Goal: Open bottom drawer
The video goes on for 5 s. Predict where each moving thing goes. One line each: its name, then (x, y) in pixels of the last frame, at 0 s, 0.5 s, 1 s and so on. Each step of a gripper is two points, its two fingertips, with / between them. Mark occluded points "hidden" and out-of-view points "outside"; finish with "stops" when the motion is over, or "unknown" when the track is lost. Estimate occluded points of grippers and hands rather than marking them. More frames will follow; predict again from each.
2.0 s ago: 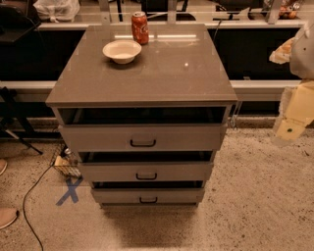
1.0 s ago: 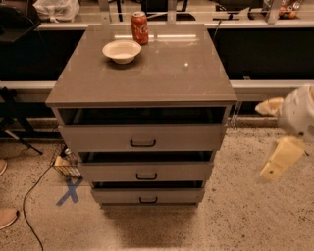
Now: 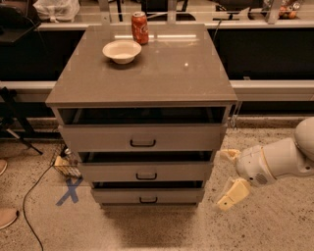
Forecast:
robot gripper with yellow fingers: (219, 154)/(218, 209) (214, 163)/(215, 217) (206, 178)/(205, 232) (202, 185)/(198, 237) (201, 184)/(197, 233) (196, 186)/(195, 234) (189, 192)/(193, 237) (187, 195)/(191, 239) (185, 197)/(190, 239) (183, 196)/(187, 238) (182, 193)/(185, 235)

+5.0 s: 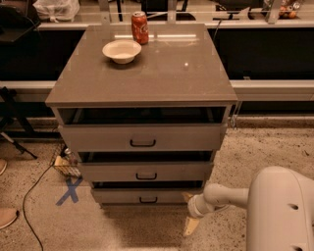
grey drawer with black handle: (148, 194) (148, 194) (148, 194) (148, 194) (148, 194) (148, 196) (147, 198) (147, 200) (147, 200) (147, 203) (147, 203)
robot gripper with yellow fingers: (182, 193)/(185, 235) (178, 190)/(181, 231) (176, 187)/(178, 227) (174, 185)/(175, 225) (173, 185)/(173, 220) (173, 190)/(173, 213) (173, 193)/(173, 207) (172, 198)/(173, 208) (172, 198)/(174, 209) (173, 202)/(174, 214) (174, 203)/(175, 215)

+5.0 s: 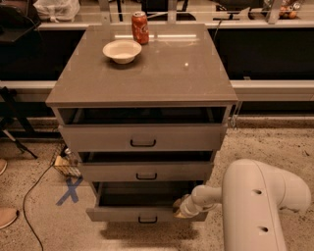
grey drawer with black handle: (147, 203) (147, 203) (147, 203) (147, 203) (147, 202) (147, 202) (147, 202) (147, 207) (147, 212) stops
robot gripper with yellow fingers: (174, 203)/(175, 215) (174, 203)/(175, 215) (174, 203)/(175, 215) (174, 198)/(176, 229) (175, 194)/(177, 235) (174, 196)/(176, 234) (173, 202)/(173, 227) (175, 209)/(174, 226) (176, 219)/(175, 233) (176, 221)/(176, 235) (177, 222)/(177, 237)

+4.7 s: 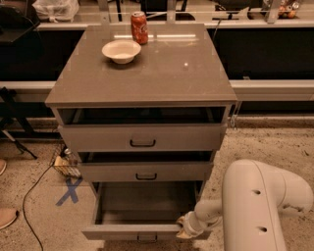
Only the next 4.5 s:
robot gripper with yellow fingers: (177, 221)/(177, 236) (177, 223)/(177, 238) (178, 225)/(178, 240) (178, 225)/(178, 240) (178, 225)/(178, 240) (179, 225)/(179, 241) (179, 225)/(179, 241) (180, 225)/(181, 242) (186, 222)/(187, 247) (189, 221)/(191, 249)

